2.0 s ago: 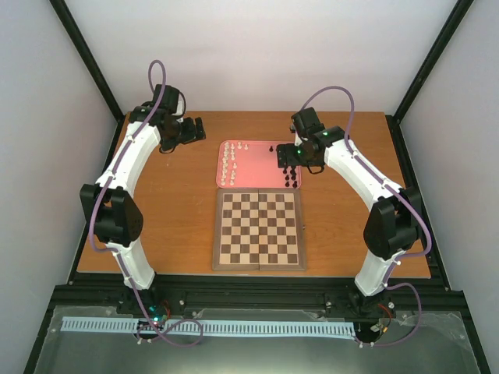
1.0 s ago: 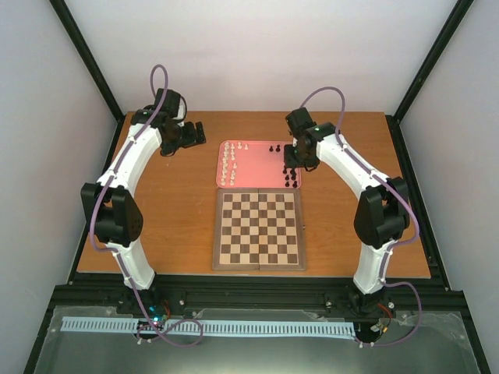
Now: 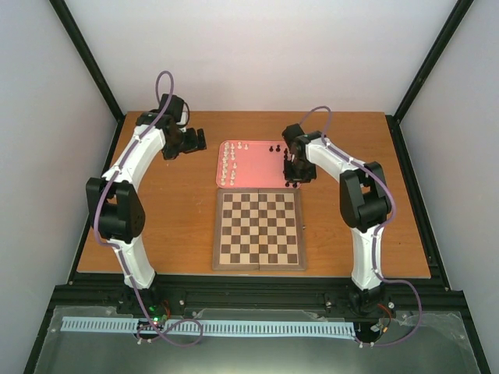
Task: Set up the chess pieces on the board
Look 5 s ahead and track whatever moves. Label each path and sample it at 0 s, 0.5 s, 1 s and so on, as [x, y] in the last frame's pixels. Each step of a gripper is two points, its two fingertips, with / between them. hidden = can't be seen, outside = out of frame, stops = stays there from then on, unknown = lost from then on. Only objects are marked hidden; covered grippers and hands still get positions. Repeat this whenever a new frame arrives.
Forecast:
robot's left gripper: [179, 153]/[206, 147] [179, 152]/[205, 146] [179, 152]/[206, 146] [179, 152]/[206, 146] [176, 148]/[203, 142] [176, 150]/[203, 144] [170, 161]/[198, 156] [169, 163]/[197, 157] stops
robot's right gripper: [293, 182]/[300, 182] [294, 184]/[298, 184] [295, 183]/[297, 183] [293, 172]/[295, 172] [264, 195]/[266, 194] [234, 223]/[236, 221] [225, 250]/[227, 248] [222, 258]/[224, 256] stops

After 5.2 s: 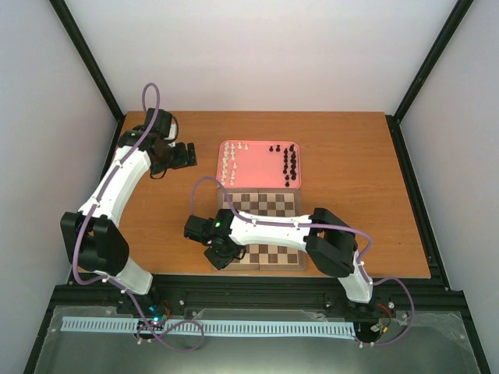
robot's right gripper: [224, 260]/[228, 257] [221, 262]/[230, 254] [219, 225]/[233, 216] [284, 168]/[299, 167] [291, 169]/[300, 168] [291, 171]/[297, 171] [292, 173]/[297, 172] [291, 177]/[296, 177] [292, 177]/[295, 177] [285, 168]/[288, 168] [233, 226]/[236, 225]

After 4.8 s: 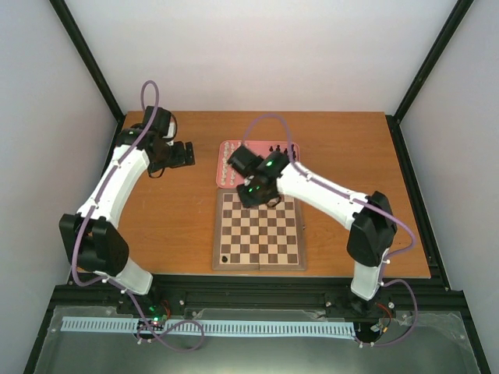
robot's left gripper: [164, 164]/[193, 160] [157, 173]/[187, 168] [155, 176]/[185, 171] [155, 178]/[186, 173] [155, 178]/[186, 173] [156, 178]/[186, 174] [156, 178]/[186, 174] [156, 179]/[186, 175] [156, 180]/[186, 175] [157, 178]/[187, 174] [158, 173]/[188, 167]
robot's right gripper: [251, 201]/[253, 200] [227, 241]/[229, 239] [223, 248]/[225, 246] [222, 248]/[225, 247] [224, 249]/[226, 247] [225, 248]/[227, 246] [224, 249]/[226, 247] [222, 250]/[228, 247] [217, 246]/[228, 238] [224, 199]/[241, 193] [282, 150]/[297, 149]

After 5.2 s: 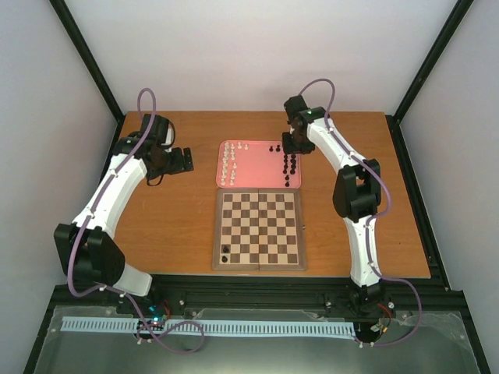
robot's left gripper: [163, 170]/[192, 165] [165, 170]/[194, 165] [165, 170]/[193, 165] [165, 170]/[193, 164] [164, 170]/[193, 164] [164, 170]/[192, 164] [163, 171]/[192, 166] [157, 180]/[186, 175] [153, 189]/[183, 184] stops
robot's right gripper: [287, 152]/[298, 152] [289, 162]/[298, 162] [290, 171]/[298, 170] [290, 171]/[295, 171] [289, 171]/[294, 171] [291, 172]/[293, 171] [295, 160]/[297, 160] [242, 197]/[244, 196] [227, 233]/[229, 232] [227, 238]/[229, 237] [225, 239]/[227, 237]

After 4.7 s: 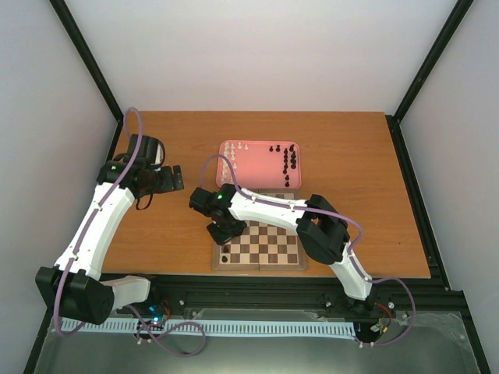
robot's right gripper: [227, 239]/[229, 238] [225, 238]/[227, 237] [225, 239]/[227, 238] [227, 240]/[229, 239] [226, 241]/[228, 240] [224, 240]/[226, 238] [223, 240]/[227, 238] [225, 242]/[229, 239] [224, 244]/[231, 239] [215, 227]/[222, 221] [257, 170]/[267, 168]

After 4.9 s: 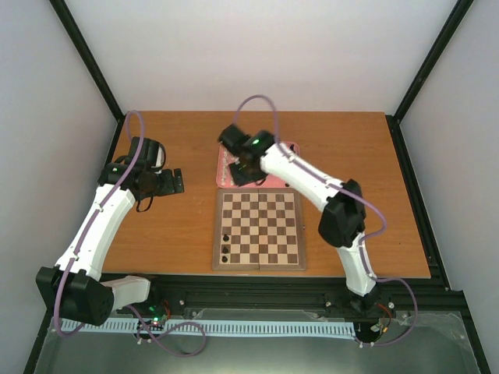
robot's left gripper: [151, 189]/[182, 184] [155, 185]/[185, 180] [158, 182]/[188, 177] [159, 181]/[189, 177] [160, 180]/[189, 176] [160, 180]/[189, 176] [160, 180]/[189, 176] [160, 180]/[189, 176] [159, 179]/[188, 174] [156, 180]/[186, 175] [155, 182]/[185, 177]
robot's right gripper: [241, 181]/[250, 178] [290, 158]/[300, 158] [289, 160]/[298, 160] [290, 159]/[297, 158] [291, 162]/[297, 161] [292, 170]/[297, 169] [293, 169]/[296, 169] [293, 166]/[296, 166] [295, 161]/[298, 161] [258, 178]/[260, 177] [229, 213]/[231, 212]

